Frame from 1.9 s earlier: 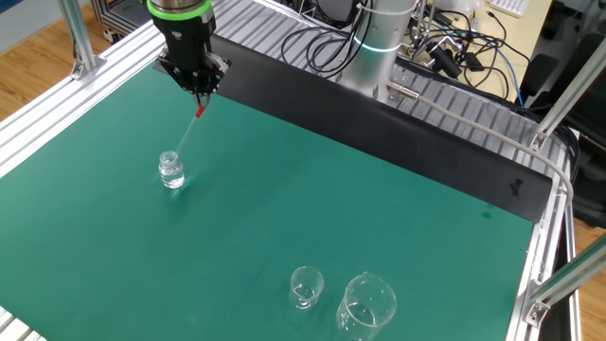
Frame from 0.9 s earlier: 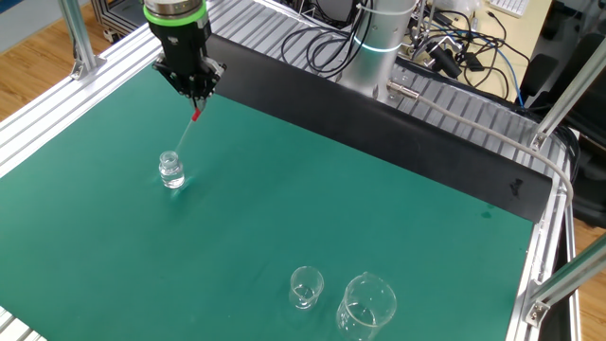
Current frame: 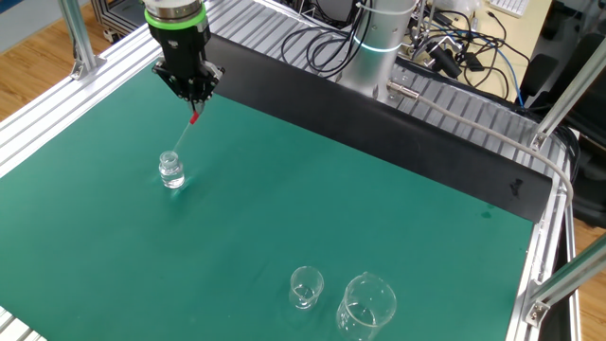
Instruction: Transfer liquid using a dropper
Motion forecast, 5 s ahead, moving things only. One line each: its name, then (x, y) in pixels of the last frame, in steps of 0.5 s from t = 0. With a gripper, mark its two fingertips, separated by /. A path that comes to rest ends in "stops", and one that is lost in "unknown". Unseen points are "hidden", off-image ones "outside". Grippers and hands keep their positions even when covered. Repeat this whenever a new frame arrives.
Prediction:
glass dropper with red bulb: (185, 135) (185, 135) (185, 135) (185, 136) (185, 137) (185, 137) (176, 148) stops

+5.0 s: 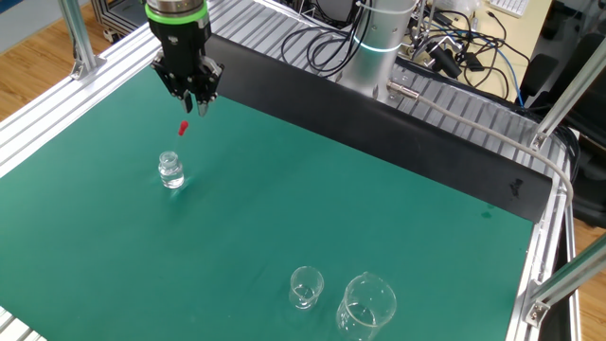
gripper: (202, 113)/(187, 109) (202, 113)/(187, 110) (201, 113)/(187, 110) (195, 113)/(185, 111) (185, 114)/(176, 112) (184, 114)/(174, 112) (184, 113)/(175, 111) (187, 114)/(178, 111) (187, 120)/(177, 118) (186, 122)/(176, 120) (188, 125)/(178, 122)

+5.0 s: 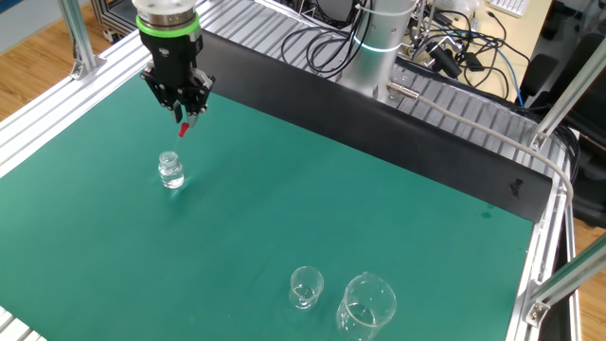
glass dropper with red bulb: (175, 150) (175, 150) (175, 150) (175, 149) (175, 147) (173, 141) (174, 134) (177, 127) (189, 128) (205, 128) (229, 127)
gripper: (188, 125)/(178, 122) (187, 126)/(178, 123) (187, 126)/(178, 123) (183, 125)/(182, 124) (182, 122)/(182, 122) (180, 115)/(179, 115) (183, 109)/(182, 109) (191, 105)/(190, 104) (202, 106)/(202, 106) (225, 109)/(224, 109) (255, 107)/(254, 107)

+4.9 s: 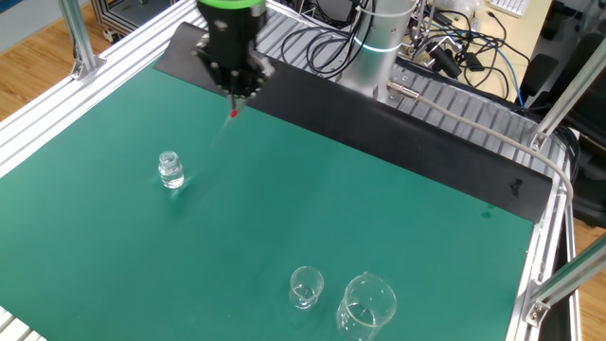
glass dropper with red bulb: (223, 127) (253, 126) (263, 126) (274, 126) (279, 128) (279, 132) (294, 141) (317, 151) (331, 164) (336, 171) (339, 174)
gripper: (244, 107)/(243, 107) (269, 108)/(268, 107) (293, 109)/(293, 109) (295, 110)/(295, 109) (296, 109)/(295, 109) (300, 111)/(299, 111) (319, 123)/(319, 123) (343, 134)/(342, 134) (357, 151)/(356, 150) (363, 155)/(362, 155) (363, 156)/(362, 156)

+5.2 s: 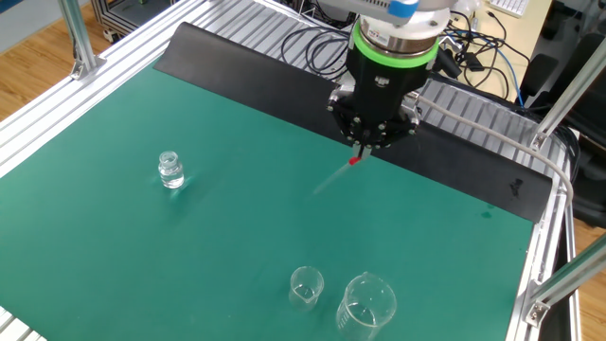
glass dropper with red bulb: (338, 173) (339, 185) (346, 198) (351, 214) (354, 232) (354, 243) (351, 253) (345, 260) (340, 264) (334, 268) (329, 271)
gripper: (363, 156)/(362, 156) (364, 171)/(363, 171) (377, 189)/(376, 189) (378, 208)/(377, 208) (383, 225)/(382, 225) (380, 237)/(379, 236) (376, 245)/(375, 245) (368, 251)/(367, 250) (363, 253)/(362, 253) (357, 255)/(356, 255) (352, 262)/(351, 262)

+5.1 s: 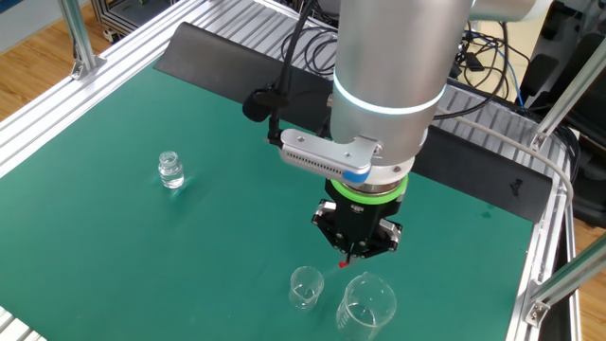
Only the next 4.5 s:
gripper: (352, 262)/(351, 262) (349, 264)/(348, 264) (349, 264)/(348, 263) (351, 264)/(347, 263) (351, 265)/(347, 263) (351, 265)/(347, 263) (351, 265)/(347, 263) (351, 265)/(347, 263) (352, 258)/(347, 256) (356, 249)/(356, 249)

